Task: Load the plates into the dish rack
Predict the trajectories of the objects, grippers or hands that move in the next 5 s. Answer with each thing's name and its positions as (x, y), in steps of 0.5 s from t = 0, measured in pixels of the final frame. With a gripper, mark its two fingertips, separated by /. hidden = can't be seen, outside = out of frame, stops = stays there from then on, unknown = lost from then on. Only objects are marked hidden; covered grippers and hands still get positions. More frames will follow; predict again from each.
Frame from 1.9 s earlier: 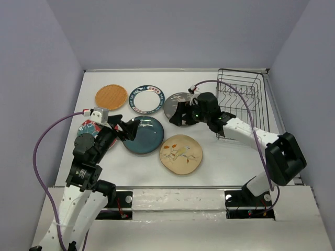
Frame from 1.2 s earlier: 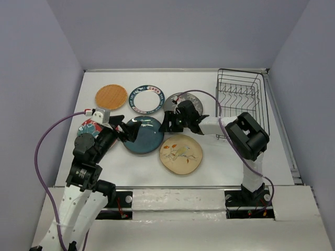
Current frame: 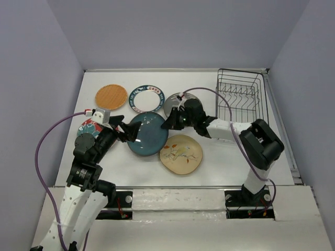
dark teal plate: (148, 134) (218, 88) (258, 70) (264, 77) (261, 84) (256, 90) stops
robot's right gripper: (161, 126)/(162, 126) (233, 74)/(234, 74) (280, 65)/(281, 66) (283, 65)/(284, 65) (276, 71)/(277, 71) (269, 79)/(270, 79) (259, 70)/(277, 74) (201, 115)/(213, 116) (196, 156)/(205, 159) (194, 157)/(200, 160) (192, 155)/(193, 156)

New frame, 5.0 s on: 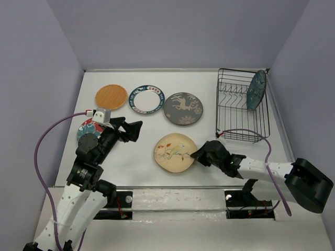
beige plate with bird design: (175, 153) (184, 131) (233, 84) hidden (244, 88) stops
robot's left gripper: (125, 117)/(142, 121) (125, 117)/(141, 121) (124, 117)/(140, 121) (125, 117)/(141, 122) (125, 117)/(141, 122) (126, 117)/(142, 121) (127, 118)/(143, 119) (132, 119)/(142, 114) (129, 119)/(136, 111) (131, 112)/(137, 105) (130, 108)/(133, 105)
robot's right gripper: (192, 155)/(193, 156) (201, 124)/(202, 124) (254, 65)/(255, 65) (260, 61)/(260, 61) (257, 75)/(257, 74) (245, 83)/(259, 82) (236, 75)/(254, 79) (194, 114)/(209, 113) (192, 121)/(205, 117) (191, 125)/(203, 121) (190, 126)/(201, 123)

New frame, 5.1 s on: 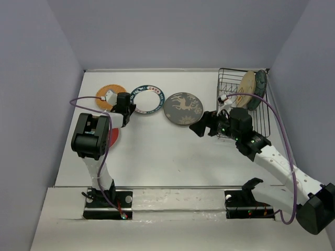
white plate with lettered green rim: (147, 99) (146, 98) (145, 99) (147, 98) (148, 98) (143, 97) (142, 100) (158, 114) (160, 121) (196, 91) (234, 75)
robot's left gripper: (130, 106)/(132, 104) (129, 106)/(129, 106) (129, 107)/(133, 102) (130, 105)/(134, 102) (134, 101)/(135, 101) (125, 98)/(126, 98) (125, 100)/(126, 99) (139, 111)/(139, 110) (139, 112)/(139, 112) (129, 110)/(146, 112) (125, 114)/(142, 115)
robot's right gripper: (189, 126)/(201, 123) (188, 126)/(199, 123) (187, 127)/(197, 124) (186, 127)/(197, 124) (185, 127)/(196, 124) (179, 127)/(190, 124) (168, 112)/(178, 111) (171, 109)/(183, 108) (176, 111)/(176, 111) (216, 85)/(216, 85) (253, 69)/(253, 69)

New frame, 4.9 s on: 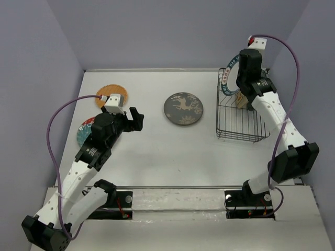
white plate with lettered green rim: (234, 75) hidden (240, 86) (241, 89) stops
gray plate with deer design: (183, 109) (183, 109) (183, 109) (183, 109) (183, 109) (183, 109) (183, 109) (183, 109) (186, 108) (179, 115) (174, 121)
robot's left gripper: (125, 113)/(143, 115) (125, 113)/(143, 115) (125, 113)/(143, 115) (127, 113)/(144, 115) (138, 116)/(154, 116) (153, 118)/(166, 115) (157, 116)/(168, 113) (165, 112)/(170, 109) (170, 107)/(170, 107) (152, 121)/(152, 121) (150, 122)/(150, 122)
robot's right gripper: (251, 70)/(251, 70) (255, 71)/(255, 71) (252, 76)/(252, 76) (242, 81)/(253, 80) (211, 92)/(224, 91) (204, 107)/(216, 106) (203, 113)/(214, 112) (200, 115)/(210, 114) (198, 115)/(209, 114) (188, 123)/(201, 120) (182, 123)/(194, 120)

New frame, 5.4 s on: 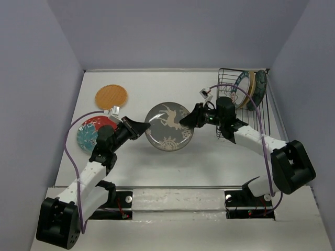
gray plate with deer design: (169, 127) (197, 102) (231, 79) (236, 80) (235, 90) stops
red plate with teal flower: (98, 134) (98, 134) (98, 134) (98, 134) (98, 134) (98, 134) (98, 134) (98, 134) (98, 134) (99, 135) (121, 136)
robot's left gripper: (149, 123)/(149, 123) (136, 109)/(149, 111) (128, 120)/(144, 122) (129, 120)/(145, 124) (128, 120)/(144, 123) (124, 120)/(140, 122) (106, 119)/(124, 115) (95, 119)/(114, 114) stops
robot's right gripper: (179, 122)/(180, 121) (189, 108)/(190, 108) (246, 77)/(247, 77) (248, 77)/(249, 77) (242, 84)/(243, 84) (230, 74)/(248, 78) (153, 113)/(161, 112) (117, 135)/(124, 136) (109, 134)/(114, 136) (114, 137)/(114, 137) (133, 137)/(133, 137)

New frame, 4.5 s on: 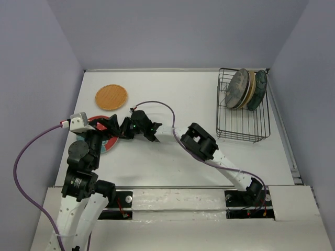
red plate with teal flower: (98, 134) (117, 139) (181, 96) (222, 75) (232, 77) (235, 80) (235, 84) (230, 87) stops
robot's left gripper: (96, 118)/(115, 114) (97, 118)/(115, 114) (97, 119)/(115, 115) (103, 119)/(121, 117) (104, 119)/(122, 118) (106, 118)/(124, 117) (106, 118)/(125, 117) (110, 117)/(128, 116) (118, 114)/(132, 109) (110, 121)/(117, 109) (105, 116)/(109, 104)
robot's right gripper: (114, 137)/(114, 137) (131, 138)/(131, 138) (184, 102)/(185, 102) (241, 73)/(242, 74) (243, 78)/(244, 78) (248, 76)/(248, 76) (246, 80)/(247, 80) (232, 83)/(243, 86) (216, 86)/(232, 87) (187, 118)/(198, 114) (184, 121)/(194, 117)

